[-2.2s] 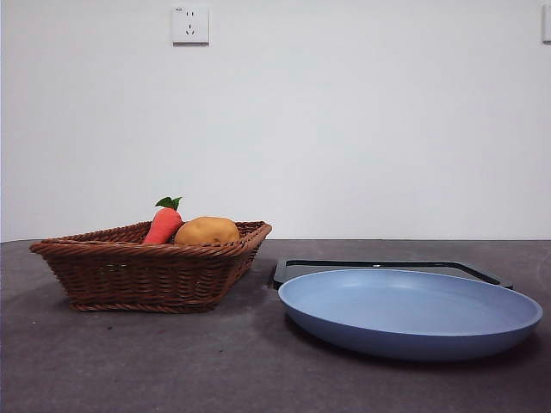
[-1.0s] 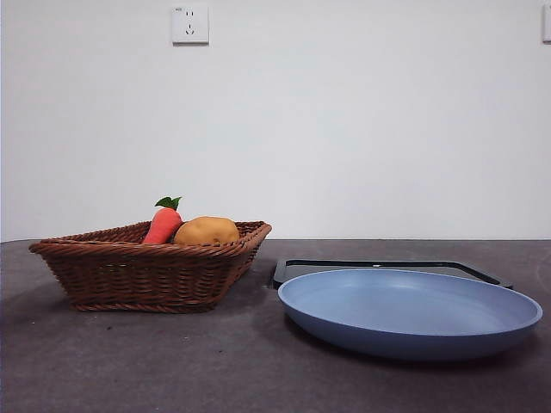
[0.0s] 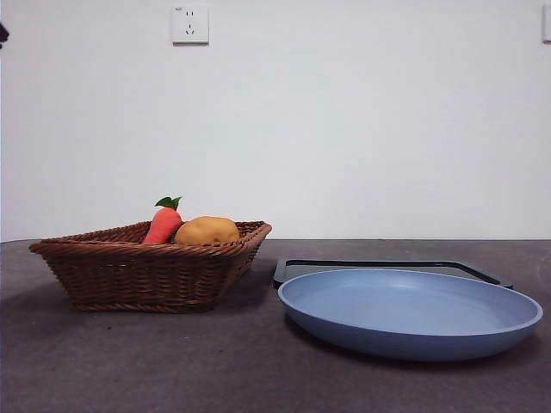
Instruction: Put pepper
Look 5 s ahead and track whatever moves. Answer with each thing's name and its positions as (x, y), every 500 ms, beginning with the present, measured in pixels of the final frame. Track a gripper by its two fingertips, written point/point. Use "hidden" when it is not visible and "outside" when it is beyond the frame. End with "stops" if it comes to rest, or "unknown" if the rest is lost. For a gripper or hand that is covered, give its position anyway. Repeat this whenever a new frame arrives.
blue plate: (410, 313) (410, 313) (410, 313) (405, 312) (403, 306) (417, 226) (427, 172) (428, 169) (428, 168) (425, 171) (401, 194)
left gripper: (8, 35)/(0, 46) (24, 7)/(19, 12) (25, 5)/(20, 11) (26, 5)/(21, 11) (33, 27)/(10, 57) (109, 112)/(71, 136) (162, 226)/(129, 230) (166, 282)/(138, 280) (161, 289)/(138, 286) (164, 268)/(146, 264) (219, 163)/(197, 160)
right gripper: outside (542, 87)/(549, 106) (488, 234)/(539, 256) (481, 290)/(509, 303) (483, 289)/(495, 297) (504, 204)/(515, 214) (519, 152)/(530, 163) (520, 149)/(531, 160) (520, 149)/(531, 160) (515, 151)/(526, 162) (488, 180)/(498, 188)

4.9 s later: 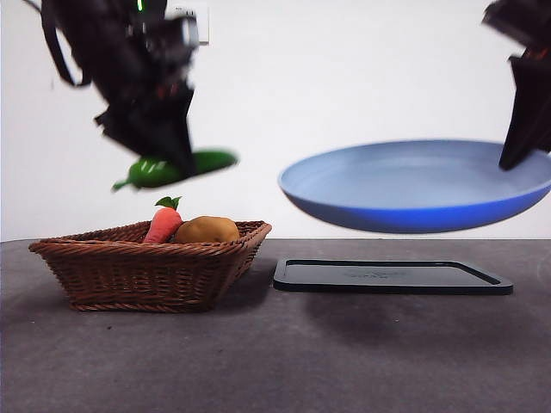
blue plate: (418, 186) (349, 220) (341, 222) (341, 218) (348, 212) (374, 211) (375, 263) stops
green pepper: (177, 169) (296, 133) (312, 201) (324, 209) (335, 204) (376, 206) (378, 258) stops
left gripper: (189, 176)/(169, 172) (312, 139)/(283, 138) (325, 210)/(294, 205) (327, 185)/(293, 185) (325, 83)/(294, 104) outside outside outside outside outside outside
right gripper: (504, 168)/(515, 177) (437, 215)/(445, 220) (430, 216)/(439, 221) (431, 215)/(440, 220) (435, 209)/(444, 215) (446, 204)/(454, 211) (444, 258)/(455, 263) (456, 226)/(480, 236) (492, 72)/(509, 78) (497, 8)/(506, 12) (497, 9)/(506, 12)

